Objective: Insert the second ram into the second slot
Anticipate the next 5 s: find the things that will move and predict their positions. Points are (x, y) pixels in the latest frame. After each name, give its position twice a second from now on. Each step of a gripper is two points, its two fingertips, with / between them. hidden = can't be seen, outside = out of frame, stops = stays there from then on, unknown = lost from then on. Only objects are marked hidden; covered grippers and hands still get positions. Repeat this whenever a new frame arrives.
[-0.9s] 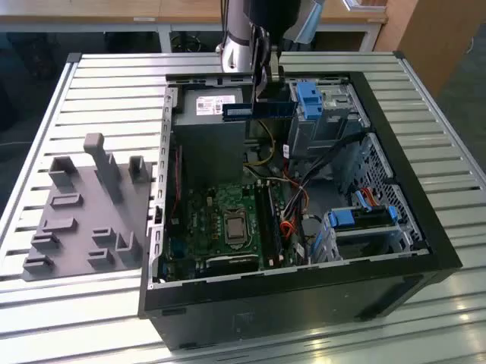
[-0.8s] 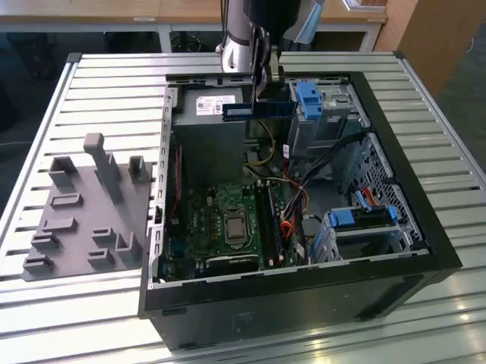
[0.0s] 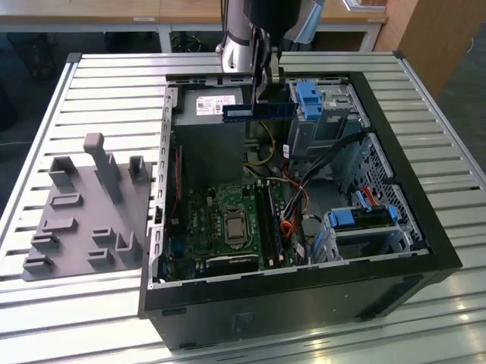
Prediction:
blue RAM stick: (259, 112) (259, 113) (259, 113) (260, 114) (260, 115) (260, 116) (260, 117) (261, 119) (262, 122) (262, 126) (263, 130)
robot gripper: (264, 106)/(264, 103) (264, 107)/(264, 104) (264, 107)/(264, 104) (264, 108)/(264, 105) (264, 108)/(264, 105) (264, 109)/(264, 106) (265, 111)/(265, 108) (266, 113)/(266, 110) (266, 115)/(266, 112) (267, 119)/(267, 116) (268, 124)/(268, 121)

